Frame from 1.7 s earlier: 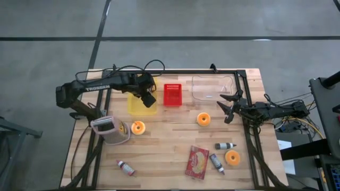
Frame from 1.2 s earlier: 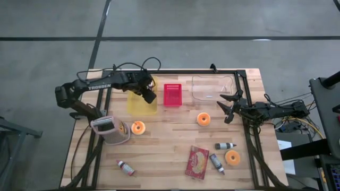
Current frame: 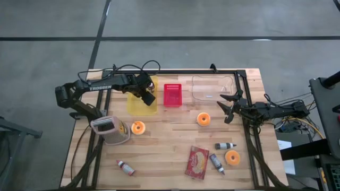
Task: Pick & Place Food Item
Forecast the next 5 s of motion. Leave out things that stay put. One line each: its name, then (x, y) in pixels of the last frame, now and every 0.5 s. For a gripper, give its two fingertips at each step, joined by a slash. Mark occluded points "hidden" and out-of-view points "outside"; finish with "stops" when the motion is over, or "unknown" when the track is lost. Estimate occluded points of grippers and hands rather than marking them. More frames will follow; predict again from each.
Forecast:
robot's left gripper: (145, 93)/(148, 96) (145, 93)/(149, 97) (142, 90)/(146, 93) (145, 92)/(148, 98) (152, 109)/(152, 116) (146, 132)/(145, 140) (134, 150)/(133, 158) (128, 155)/(127, 163) (123, 157)/(121, 165) (120, 159)/(119, 166) (121, 157)/(119, 163)

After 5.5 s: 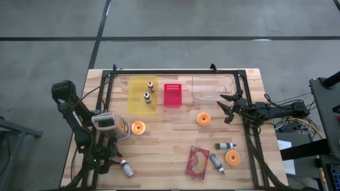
pink food coloring bottle: (126, 168) (129, 169) (133, 170) (138, 171) (141, 172) stops
robot's left gripper: (122, 157)/(120, 164) (124, 159)/(123, 166) (128, 160)/(127, 167) (135, 161)/(135, 168) (139, 161)/(138, 168) (137, 158)/(135, 165) (143, 154)/(139, 160) (147, 156)/(142, 161) (150, 153)/(144, 158) (153, 146)/(146, 150) (155, 144)/(148, 147)

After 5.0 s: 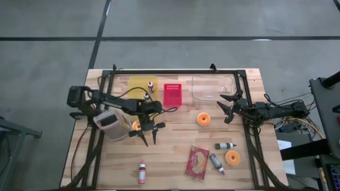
robot's left gripper: (155, 144)/(148, 147) (153, 144)/(147, 147) (148, 153)/(141, 154) (147, 156)/(140, 157) (148, 158)/(141, 159) (147, 162)/(140, 163) (146, 164)/(139, 165) (145, 166)/(138, 167) stops

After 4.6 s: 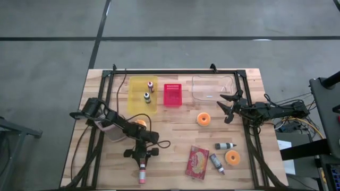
pink food coloring bottle: (142, 172) (143, 172) (144, 172) (144, 172) (147, 173) (152, 169) (159, 147) (162, 112) hidden hidden hidden
robot's left gripper: (145, 167)/(140, 168) (146, 168)/(140, 168) (146, 168)/(141, 168) (146, 168)/(141, 168) (148, 169)/(144, 169) (153, 164)/(148, 165) (162, 141)/(158, 145) (160, 102)/(160, 107) (144, 92)/(146, 95) (134, 92)/(136, 96) (127, 93)/(130, 97)

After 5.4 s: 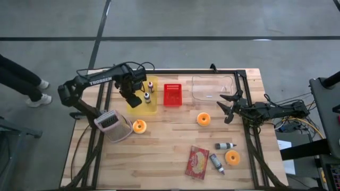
robot's left gripper: (128, 99)/(130, 102) (130, 101)/(133, 104) (130, 104)/(133, 107) (131, 102)/(135, 107) (133, 98)/(137, 102) (143, 88)/(146, 93) (149, 83)/(151, 89) (144, 79)/(145, 86) (136, 78)/(138, 86) (132, 74)/(135, 82) (133, 75)/(136, 83)

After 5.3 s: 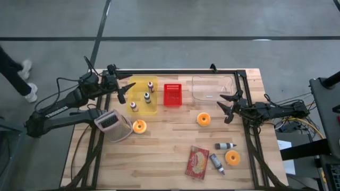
robot's right gripper: (217, 102)/(219, 96) (217, 102)/(220, 96) (218, 100)/(221, 94) (218, 99)/(221, 93) (212, 97)/(216, 90) (207, 107)/(210, 101) (213, 124)/(216, 118) (218, 132)/(222, 126) (220, 138)/(223, 132) (220, 147)/(223, 141) (220, 150)/(224, 144)

